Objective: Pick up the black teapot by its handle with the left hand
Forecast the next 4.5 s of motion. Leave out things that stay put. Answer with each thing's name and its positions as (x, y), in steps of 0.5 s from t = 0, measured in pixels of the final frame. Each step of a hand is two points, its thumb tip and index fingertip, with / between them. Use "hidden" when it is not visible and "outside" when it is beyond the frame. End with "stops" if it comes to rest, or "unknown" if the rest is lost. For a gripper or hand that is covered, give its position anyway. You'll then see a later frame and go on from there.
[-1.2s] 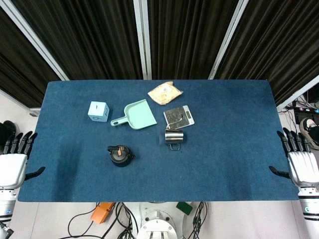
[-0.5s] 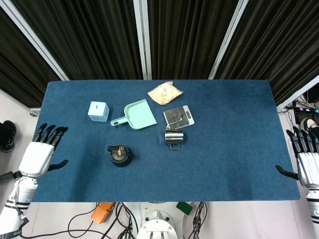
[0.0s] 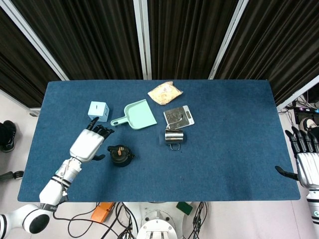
black teapot: (121, 156) (121, 156) (121, 156) (121, 156) (121, 156) (119, 158) (113, 157) (106, 147) (100, 145) (98, 144)
left robot hand: (105, 156)/(114, 131) (113, 161)/(122, 140) (116, 160)/(125, 141) (117, 160)/(125, 145) (121, 160)/(126, 150) (128, 160)/(124, 152) (133, 156)/(119, 150) (122, 147)/(108, 141) (115, 138)/(102, 138) (108, 134)/(99, 137)
right robot hand: (275, 166)/(285, 130) (276, 167)/(285, 131) (275, 167)/(284, 131) (274, 166)/(283, 131) (274, 167)/(283, 131) (274, 167)/(284, 131) (277, 166)/(287, 130) (281, 162)/(294, 126) stops

